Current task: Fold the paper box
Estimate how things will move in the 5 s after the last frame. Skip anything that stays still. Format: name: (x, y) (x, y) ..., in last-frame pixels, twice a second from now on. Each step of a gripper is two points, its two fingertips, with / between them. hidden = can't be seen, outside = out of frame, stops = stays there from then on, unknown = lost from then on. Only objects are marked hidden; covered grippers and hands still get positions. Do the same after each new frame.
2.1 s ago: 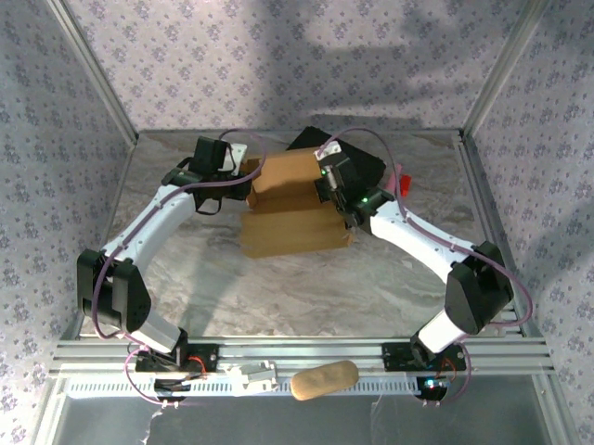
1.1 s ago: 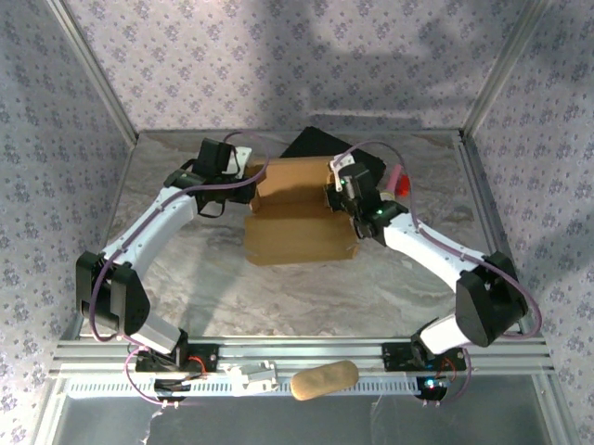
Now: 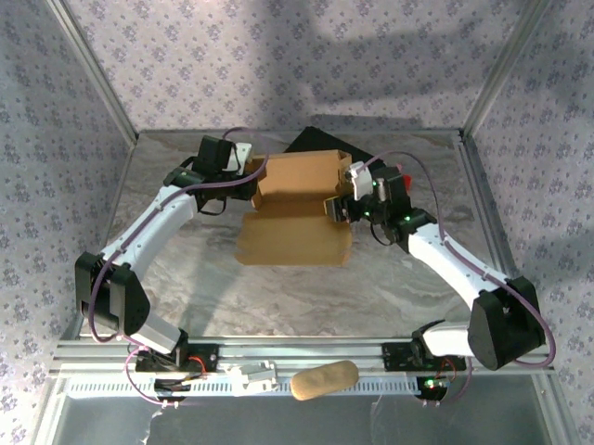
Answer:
brown cardboard box: (295, 209) (296, 208) (296, 209) (298, 208) (300, 206) (302, 204) (305, 200) (308, 199) (311, 201) (306, 207) (292, 229)
robot's left gripper: (253, 185)/(254, 186) (254, 185)/(255, 185) (254, 187)/(255, 187) (255, 186)/(256, 186) (252, 186)/(253, 186) (253, 188)/(254, 188) (257, 187)/(258, 187) (260, 186)/(261, 186) (262, 186)/(263, 186) (261, 185)/(262, 185) (262, 210)/(263, 210)
robot's right gripper: (327, 202)/(345, 194) (336, 194)/(354, 186) (349, 184)/(361, 181) (334, 192)/(344, 189) (326, 193)/(337, 188) (336, 185)/(337, 185) (338, 173)/(342, 172) (345, 171)/(345, 171) (346, 165)/(347, 165) (347, 169)/(348, 169) (340, 201)/(341, 201)

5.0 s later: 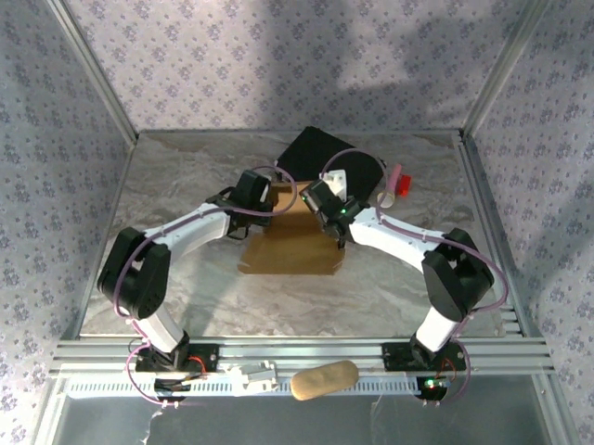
robot's left gripper: (262, 210)/(263, 210) (258, 208)/(261, 208) (259, 205)/(259, 205) (257, 203)/(258, 203) (256, 203)/(256, 203) (244, 214)/(258, 214) (253, 212)/(253, 212) (240, 214)/(255, 214) (222, 199)/(240, 191) (234, 250)/(251, 238) (249, 253)/(256, 248)
robot's right gripper: (340, 202)/(341, 202) (335, 205)/(336, 205) (334, 205)/(335, 205) (332, 206)/(333, 206) (332, 206)/(333, 206) (332, 207)/(333, 207) (329, 208)/(330, 208) (331, 211)/(331, 211) (336, 217)/(337, 217) (336, 225)/(337, 225) (334, 229)/(334, 230)

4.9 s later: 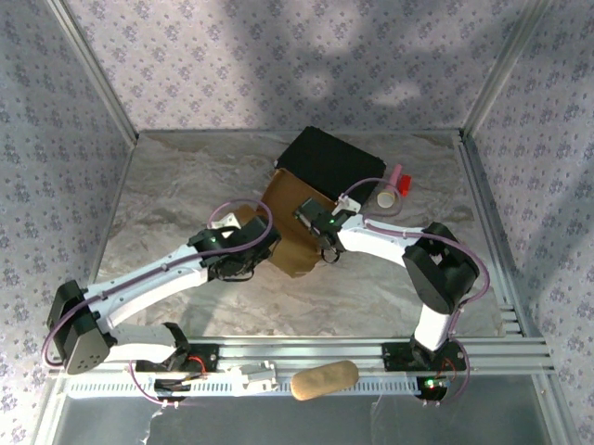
brown cardboard box: (287, 222) (281, 221) (265, 216) (265, 226) (270, 239) (274, 249) (274, 249) (273, 245) (272, 245) stops
robot's left gripper: (248, 255)/(258, 248) (247, 242)/(247, 242) (232, 207)/(232, 207) (259, 208)/(259, 208) (267, 182)/(278, 199) (229, 261)/(236, 261) (230, 285)/(239, 280) (242, 274)/(247, 270) (245, 273)/(251, 270) (238, 276)/(246, 274) (222, 274)/(232, 270)
robot's right gripper: (334, 229)/(335, 229) (326, 231)/(335, 237) (316, 201)/(339, 213) (329, 217)/(349, 223) (318, 237)/(336, 239) (316, 251)/(328, 249) (315, 252)/(321, 251) (317, 252)/(321, 252) (317, 253)/(319, 253) stops

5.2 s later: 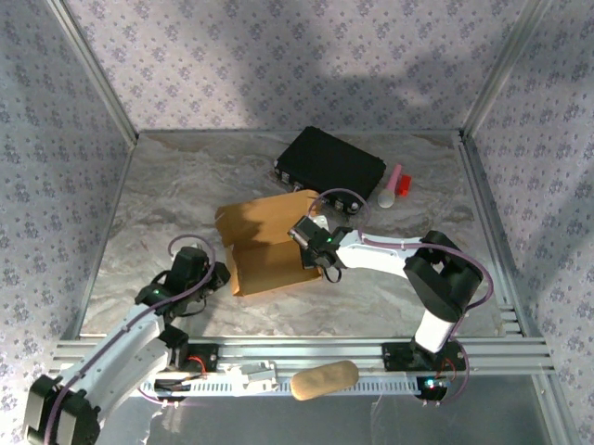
robot's left gripper: (216, 278)/(225, 272) (231, 274)/(239, 267) (238, 276)/(246, 272) (239, 272)/(241, 271) (238, 268)/(244, 268) (239, 263)/(240, 263) (235, 263)/(236, 263) (227, 257)/(242, 256) (233, 260)/(240, 260) (234, 261)/(235, 261) (231, 262)/(234, 262)

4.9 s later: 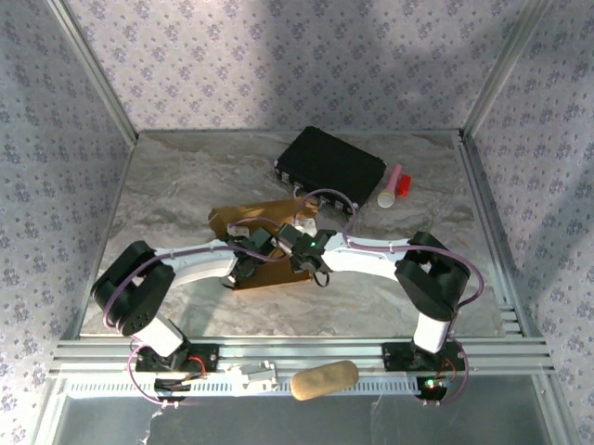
brown cardboard box: (265, 243) (265, 242) (265, 242) (265, 242) (264, 242) (265, 242) (265, 240) (265, 236) (266, 235) (268, 235) (269, 231)
robot's left gripper: (231, 262)/(232, 262) (229, 260)/(239, 259) (229, 266)/(238, 266) (235, 266)/(236, 266) (227, 266)/(237, 267) (229, 268)/(245, 268) (234, 269)/(240, 269) (233, 263)/(234, 263) (222, 260)/(237, 261) stops

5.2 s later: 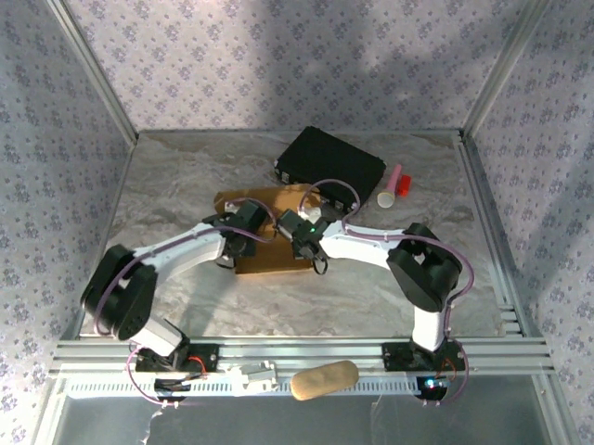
brown cardboard box: (269, 229) (270, 229) (270, 228) (271, 228) (271, 226) (271, 224) (271, 220) (270, 216) (271, 221) (270, 233) (270, 239)
robot's left gripper: (226, 244)/(245, 245) (210, 222)/(229, 221) (209, 212)/(227, 213) (213, 207)/(230, 208) (221, 209)/(234, 209) (226, 205)/(232, 205) (230, 204)/(231, 204) (230, 197)/(230, 197) (230, 202)/(231, 202) (232, 218)/(233, 217) (236, 230)/(237, 230)
robot's right gripper: (312, 245)/(312, 245) (305, 244)/(315, 242) (310, 221)/(326, 215) (311, 210)/(326, 200) (309, 207)/(318, 201) (312, 205)/(316, 203) (309, 199)/(309, 198) (305, 196)/(305, 196) (303, 202)/(303, 202) (305, 217)/(306, 217) (309, 229)/(310, 229)

